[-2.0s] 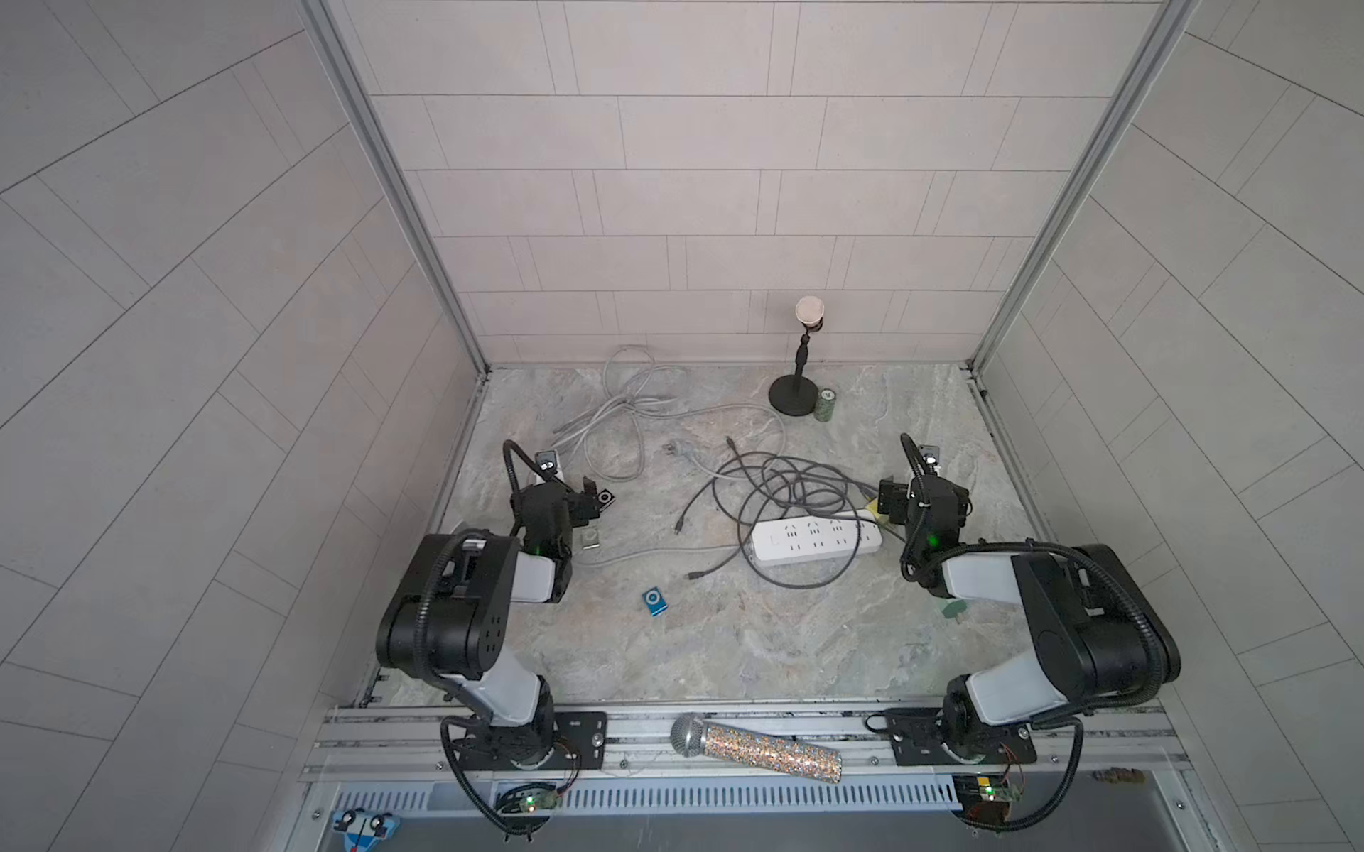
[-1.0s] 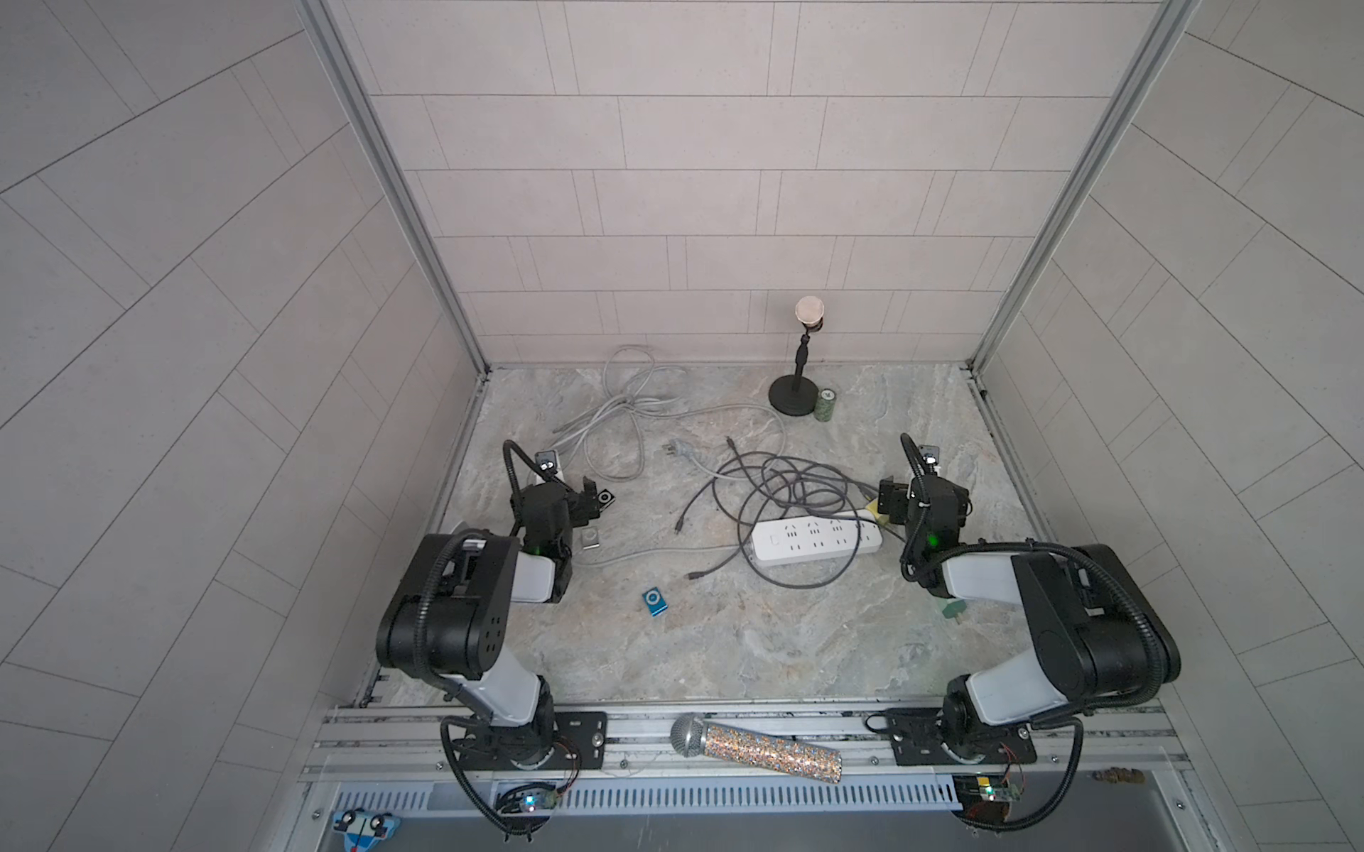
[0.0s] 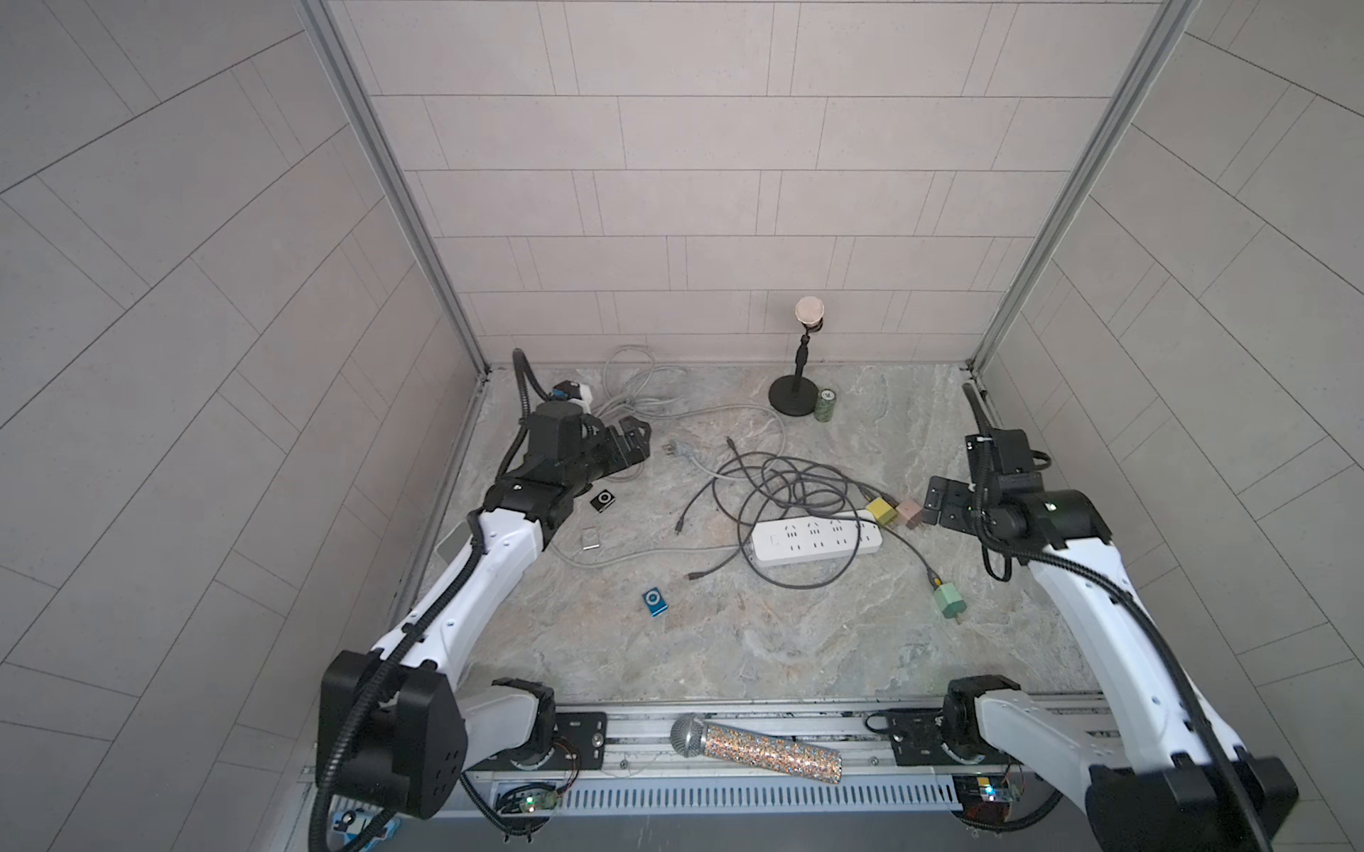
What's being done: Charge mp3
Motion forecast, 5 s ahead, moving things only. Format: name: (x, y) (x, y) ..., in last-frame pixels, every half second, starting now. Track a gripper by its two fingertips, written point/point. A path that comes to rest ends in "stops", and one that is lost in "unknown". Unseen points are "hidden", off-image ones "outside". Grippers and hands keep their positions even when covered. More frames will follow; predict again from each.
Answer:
green charger: (951, 603) (951, 603) (951, 603) (949, 604) (940, 609) (941, 609) (940, 609) (930, 616) (924, 619) (893, 572) (869, 530)
left gripper: (641, 428)/(646, 456) (699, 469)/(702, 495) (726, 488)/(724, 514) (724, 488)/(722, 516) (722, 493)/(720, 521) (719, 498)/(719, 525) (718, 504)/(718, 529) (718, 505)/(718, 530) (718, 507)/(718, 532) (757, 523)/(747, 551) (787, 521)/(772, 550)
right gripper: (925, 518)/(931, 486) (934, 554)/(945, 527) (931, 572)/(947, 560) (928, 578)/(951, 589) (921, 583)/(945, 595) (921, 588)/(947, 596) (919, 590)/(947, 598) (907, 600)/(936, 609) (909, 608)/(932, 611) (886, 565)/(899, 559) (866, 528)/(871, 515)

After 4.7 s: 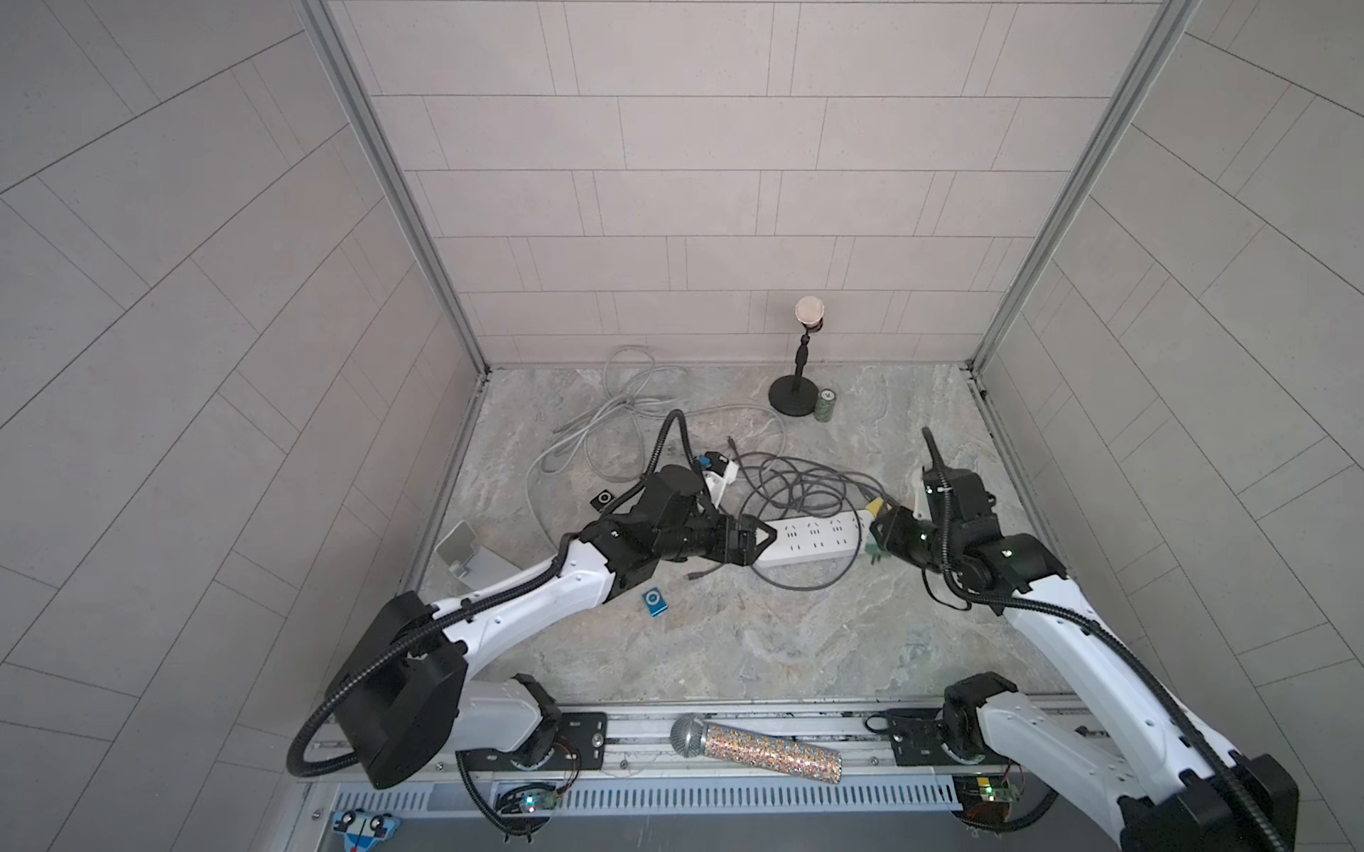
green charger: (878, 547) (863, 518) (848, 489) (833, 460) (829, 464) (810, 460) (799, 475) hidden (838, 511) stops
left gripper: (776, 530)/(761, 560) (795, 514)/(779, 544) (814, 498)/(798, 528) (833, 481)/(816, 511) (831, 484)/(818, 501) (806, 481)/(797, 494) (786, 479)/(801, 490) (773, 504)/(773, 527) (765, 526)/(750, 558) (755, 534)/(740, 569) (745, 538)/(732, 575)
right gripper: (874, 543)/(882, 532) (860, 518)/(864, 504) (847, 492)/(845, 476) (833, 466)/(827, 447) (831, 469)/(825, 449) (823, 464)/(814, 443) (810, 469)/(804, 449) (814, 508)/(815, 486) (826, 509)/(838, 498) stops

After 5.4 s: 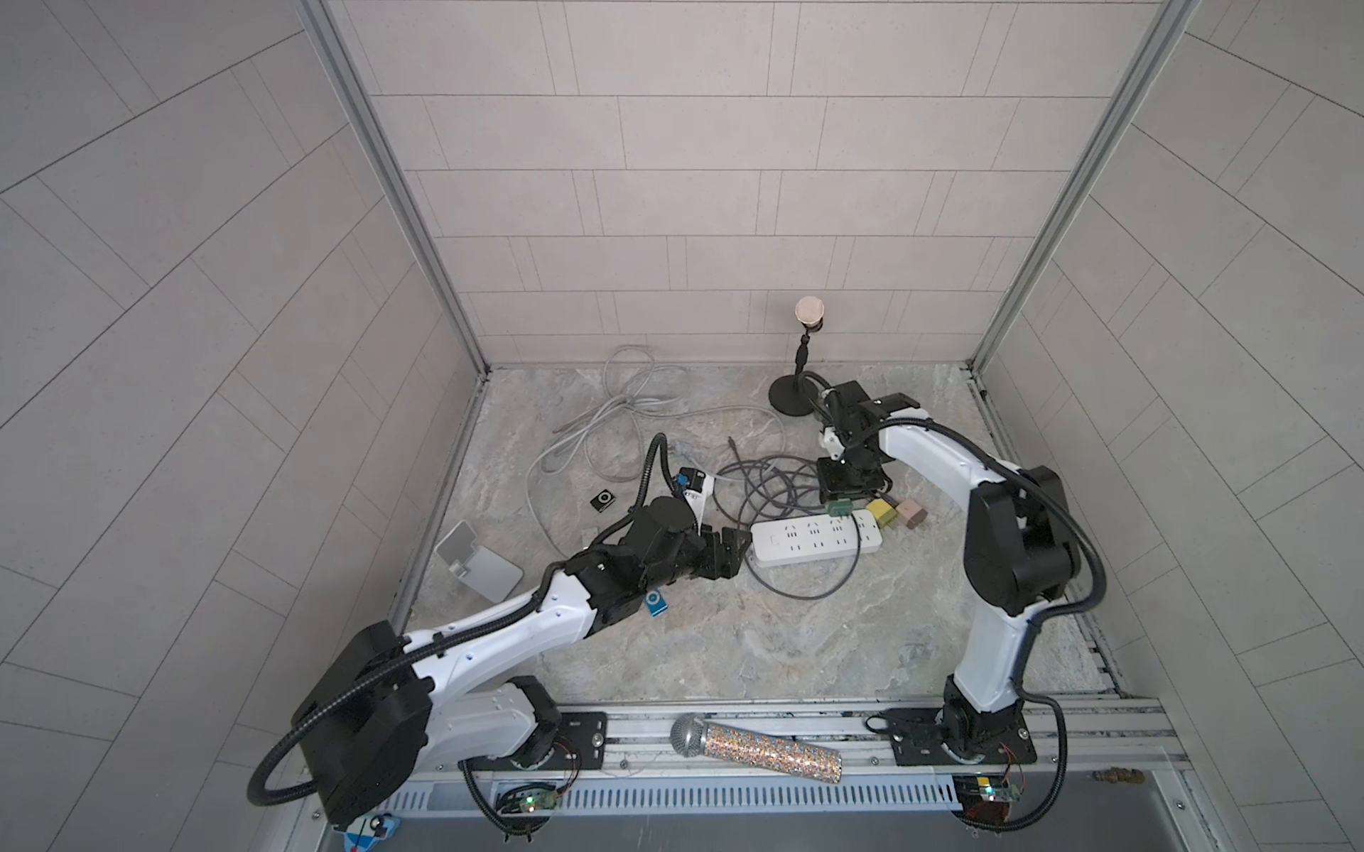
green charger: (840, 505) (812, 443) (808, 445) (795, 448) (782, 452) (786, 477) (793, 488) (793, 490) (810, 475) hidden hidden
left gripper: (750, 537)/(737, 573) (829, 477)/(812, 511) (821, 471)/(808, 498) (801, 468)/(801, 485) (782, 464)/(795, 471) (776, 477)/(791, 490) (776, 488)/(791, 501) (776, 488)/(791, 501) (758, 499)/(772, 516) (728, 512)/(720, 547) (715, 513)/(707, 552)
right gripper: (827, 503)/(850, 498) (806, 456)/(801, 437) (801, 458)/(797, 439) (799, 461)/(794, 443) (797, 464)/(791, 447) (793, 477)/(791, 464) (791, 486)/(784, 473) (791, 486)/(784, 473) (805, 481)/(801, 465) (797, 498)/(800, 477) (780, 530)/(794, 520)

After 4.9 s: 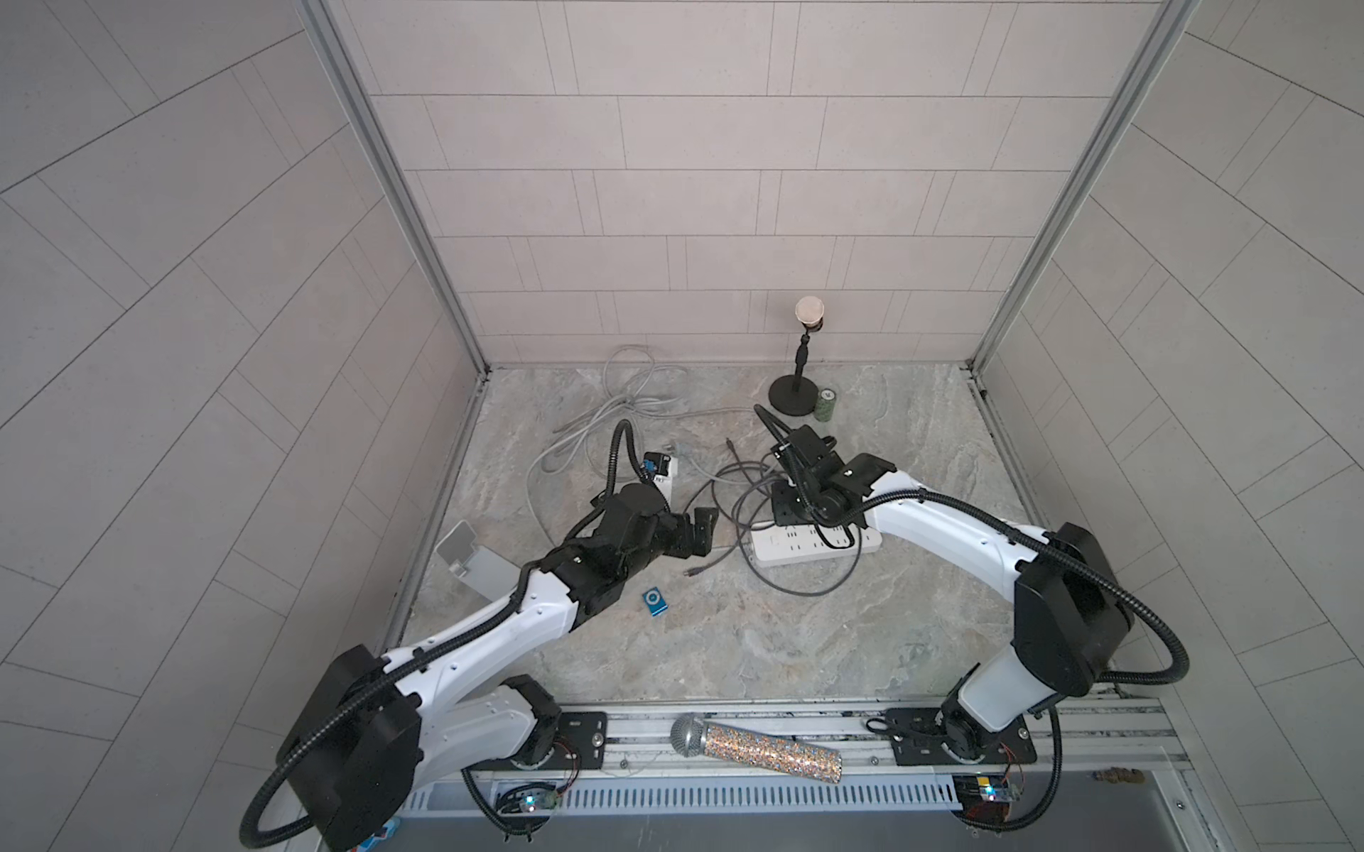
right gripper: (780, 528)/(793, 518) (780, 537)/(797, 529) (780, 539)/(797, 531) (778, 544)/(797, 535) (776, 547)/(795, 537) (774, 545)/(793, 535) (763, 524)/(769, 498) (825, 513)/(829, 484) (823, 535)/(827, 511) stops

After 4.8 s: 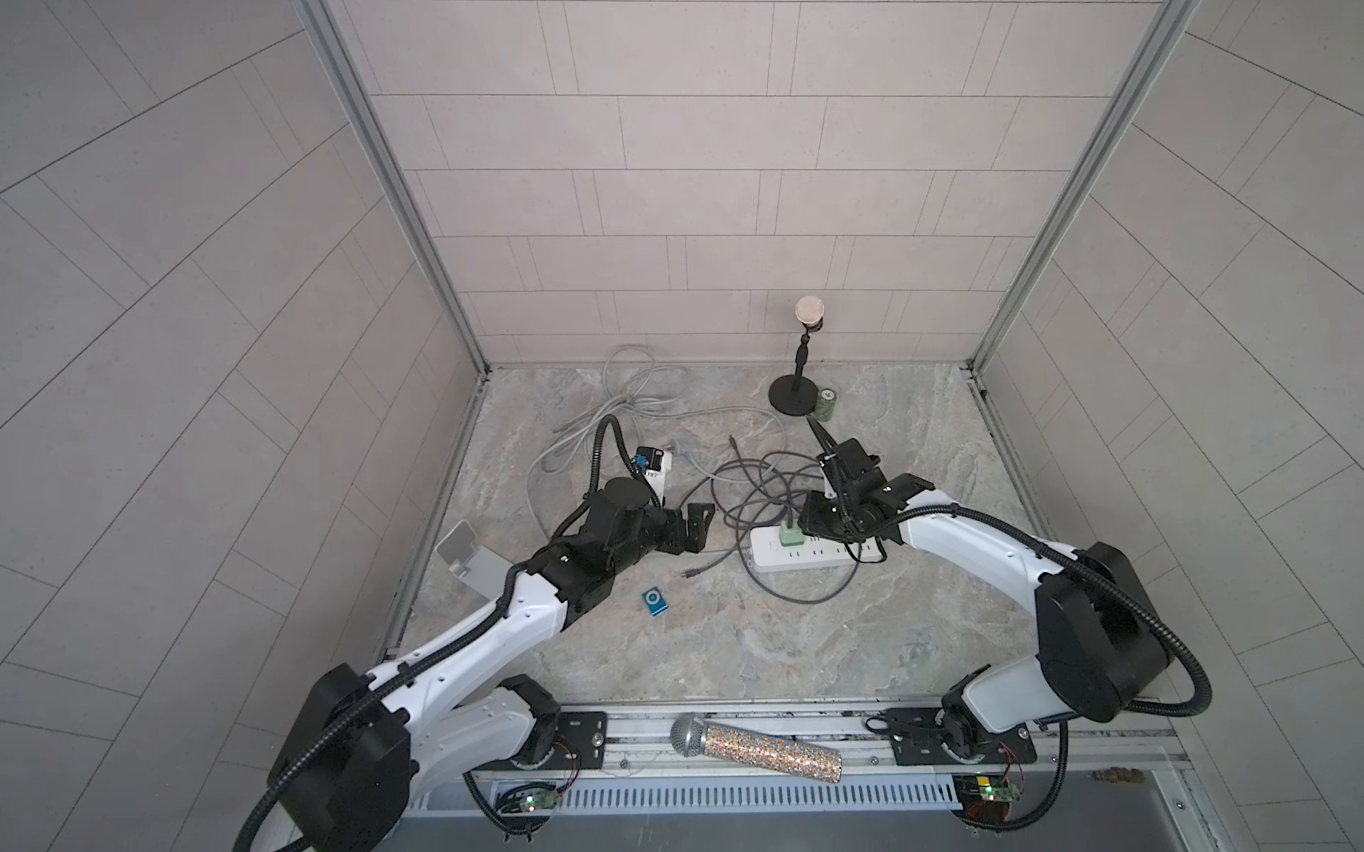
gray cable of green charger: (784, 526) (784, 526) (785, 526) (786, 524) (787, 520) (799, 494) (809, 467) (805, 439) (804, 436) (807, 450) (813, 477)
left gripper: (714, 507)/(703, 547) (715, 509)/(704, 550) (716, 511)/(705, 552) (717, 512)/(705, 552) (718, 513)/(705, 552) (716, 513)/(703, 554) (720, 511)/(707, 550) (740, 498)/(723, 534) (757, 483)/(738, 514) (757, 480)/(740, 509) (754, 467)/(739, 497)
right gripper: (799, 528)/(806, 511) (832, 538)/(838, 518) (858, 548)/(862, 528) (852, 561)/(856, 546) (849, 569)/(853, 558) (867, 500)/(868, 491) (864, 432)/(864, 425) (840, 380)/(840, 373) (833, 377)/(834, 371) (839, 406)/(840, 400) (857, 462)/(857, 455)

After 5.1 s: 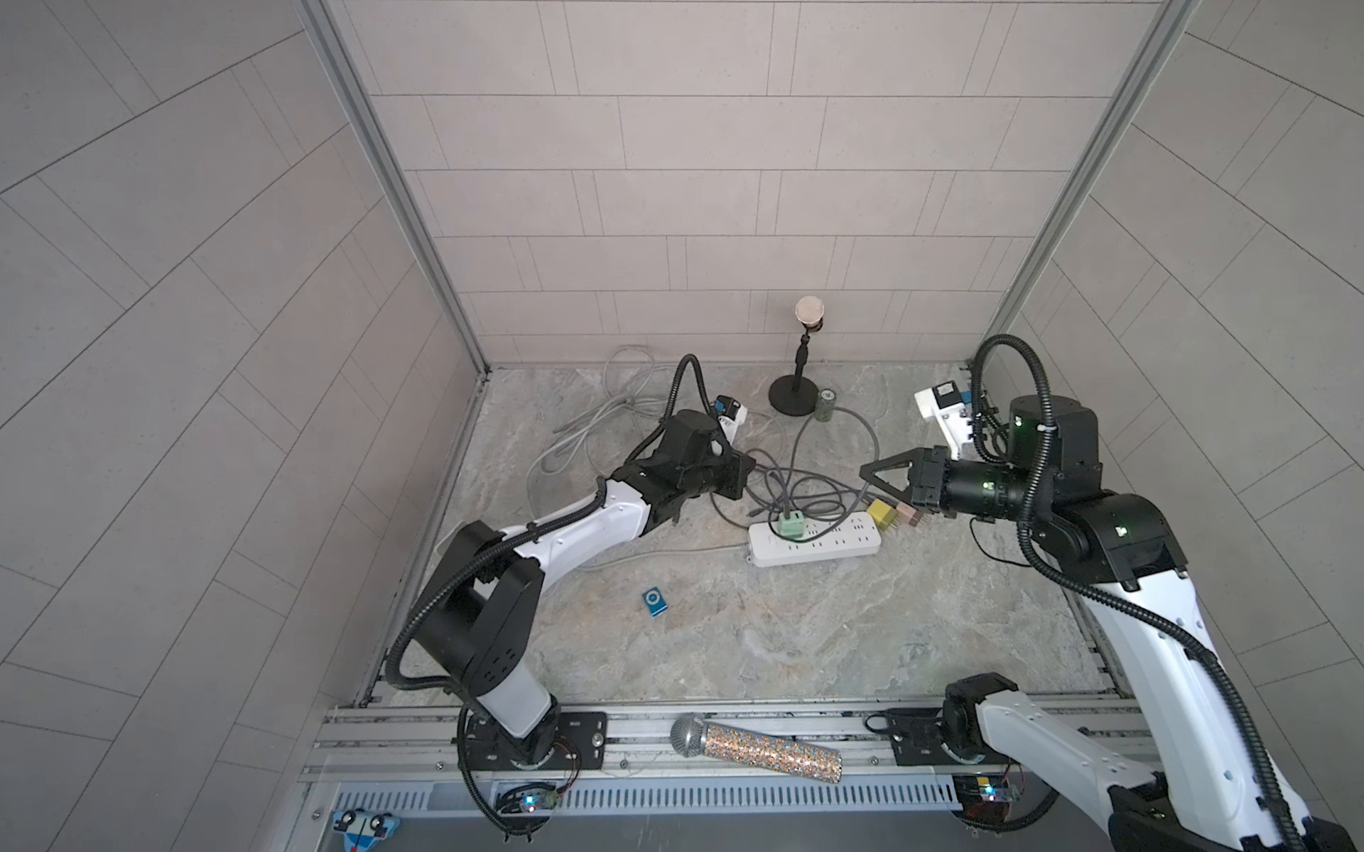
yellow charger: (880, 511) (880, 511) (880, 511) (880, 511) (880, 511) (880, 511) (869, 496) (850, 471) (855, 430) (927, 388) (910, 417)
gray cable of green charger: (814, 484) (821, 524) (833, 530) (832, 535) (831, 537) (831, 537) (829, 532) (824, 525) (825, 511) (829, 530) (829, 530)
gray cable of yellow charger: (799, 488) (799, 488) (799, 488) (799, 489) (799, 490) (799, 490) (811, 471) (832, 439) (870, 392) (906, 396) (908, 413)
left gripper: (754, 462)/(740, 492) (765, 469)/(750, 488) (761, 492)/(744, 518) (759, 507)/(745, 527) (752, 522)/(742, 535) (748, 528)/(740, 539) (748, 528)/(740, 538) (748, 527)/(740, 537) (746, 526)/(737, 537) (740, 522)/(731, 535) (740, 515)/(731, 530)
right gripper: (861, 475)/(861, 469) (887, 545)/(889, 539) (914, 560)/(919, 537) (869, 499)/(879, 476) (797, 485)/(807, 466) (761, 492)/(768, 479) (791, 455)/(797, 444) (842, 393)/(847, 382) (906, 317)/(910, 307) (944, 288)/(951, 275) (923, 341)/(931, 332)

